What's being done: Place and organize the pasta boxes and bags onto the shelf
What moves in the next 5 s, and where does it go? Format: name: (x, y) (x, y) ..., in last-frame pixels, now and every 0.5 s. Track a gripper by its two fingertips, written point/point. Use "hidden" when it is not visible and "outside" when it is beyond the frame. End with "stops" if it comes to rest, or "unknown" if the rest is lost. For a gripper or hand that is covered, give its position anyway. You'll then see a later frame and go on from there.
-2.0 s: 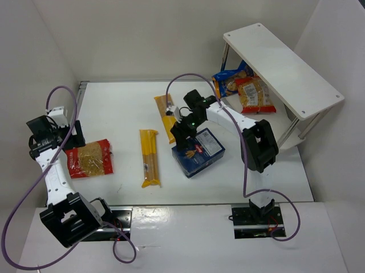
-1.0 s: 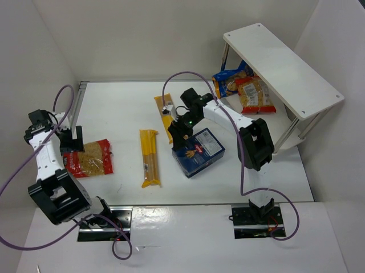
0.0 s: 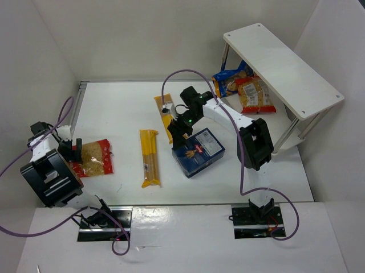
red-edged clear pasta bag: (88, 159) (88, 158) (101, 151) (115, 140) (121, 137) (126, 140) (128, 145) (128, 147) (127, 148) (127, 149) (136, 148)
robot's left gripper: (61, 164)/(81, 162) (64, 164)/(83, 162) (87, 149)/(87, 149) (109, 134)/(110, 134) (112, 133)/(112, 133) (118, 134)/(118, 134) (121, 139)/(122, 139) (121, 141)/(122, 142) (122, 141)/(122, 142) (122, 142)/(122, 142) (106, 135)/(122, 144)
robot's right gripper: (174, 150)/(177, 139) (174, 149)/(177, 138) (174, 149)/(177, 138) (175, 148)/(177, 137) (174, 136)/(173, 130) (162, 142)/(157, 138) (158, 140)/(154, 138) (149, 145)/(144, 141) (142, 151)/(137, 147) (136, 154)/(133, 152) (138, 151)/(138, 150)

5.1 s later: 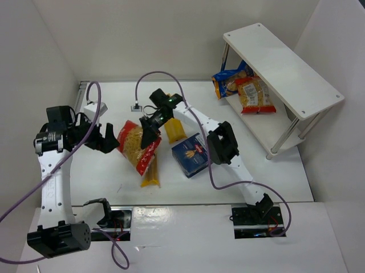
red-edged clear pasta bag: (138, 147) (158, 113) (194, 111) (222, 111) (237, 104) (256, 103) (260, 108) (264, 110) (262, 113) (260, 114) (264, 114)
robot's left gripper: (103, 136)/(120, 143) (85, 137)/(105, 139) (77, 138)/(98, 137) stops
robot's right gripper: (141, 148)/(141, 146) (157, 120)/(159, 117) (193, 114)/(197, 111) (221, 114)/(226, 113) (236, 101)/(241, 101) (259, 102)/(264, 103) (261, 109)/(265, 109) (264, 110)/(268, 110) (262, 113)/(266, 112) (256, 115)/(260, 114) (260, 117)/(264, 115)

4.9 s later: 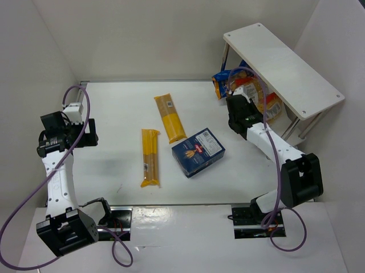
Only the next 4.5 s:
red-edged clear pasta bag: (263, 114) (271, 114) (273, 113) stops
robot's right gripper: (259, 117)/(263, 115) (269, 117)/(272, 115) (271, 117)/(274, 115) (269, 112)/(272, 111) (264, 105)/(272, 101) (251, 98)/(263, 92) (197, 116)/(207, 101) (167, 132)/(172, 117) (181, 139)/(189, 126) (183, 138)/(191, 125)

